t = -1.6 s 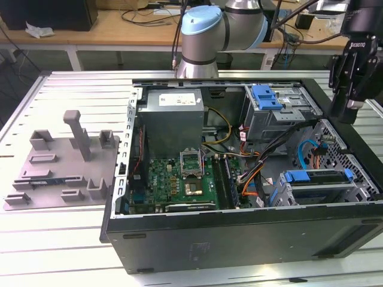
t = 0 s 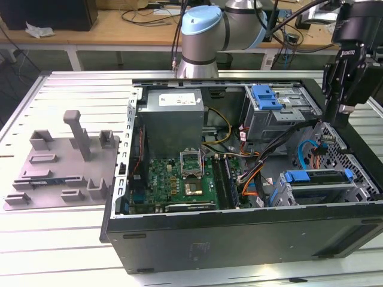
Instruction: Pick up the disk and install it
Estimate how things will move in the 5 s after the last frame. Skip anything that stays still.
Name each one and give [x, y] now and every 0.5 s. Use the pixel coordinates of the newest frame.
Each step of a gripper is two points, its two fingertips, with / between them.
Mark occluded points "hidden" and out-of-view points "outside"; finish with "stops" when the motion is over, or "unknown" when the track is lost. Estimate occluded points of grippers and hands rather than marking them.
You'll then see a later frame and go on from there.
gripper: [328, 122]/[337, 126] [327, 124]/[337, 128] [326, 127]/[335, 131] [328, 129]/[337, 133] [329, 130]/[338, 135] [329, 133]/[338, 138] [327, 134]/[335, 139] [327, 137]/[332, 139] stops

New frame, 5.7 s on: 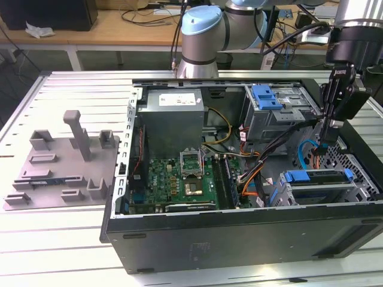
gripper: [328, 139]/[329, 139] [326, 140]/[327, 141] [326, 143]/[328, 144] [331, 147]/[333, 148] [332, 151]/[334, 152] [332, 151]/[333, 152] [331, 151]/[333, 153] [331, 151]/[333, 153] [332, 153]/[333, 155] stops

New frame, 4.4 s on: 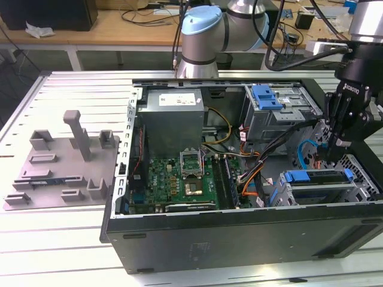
gripper: [332, 154]/[334, 156] [331, 155]/[332, 157] [330, 155]/[332, 157] [334, 157]/[336, 159] [337, 161]/[339, 163] [336, 160]/[338, 163] [333, 157]/[334, 160] [332, 158]/[334, 160] [332, 159]/[334, 161] [333, 159]/[334, 162] [335, 160]/[336, 163]

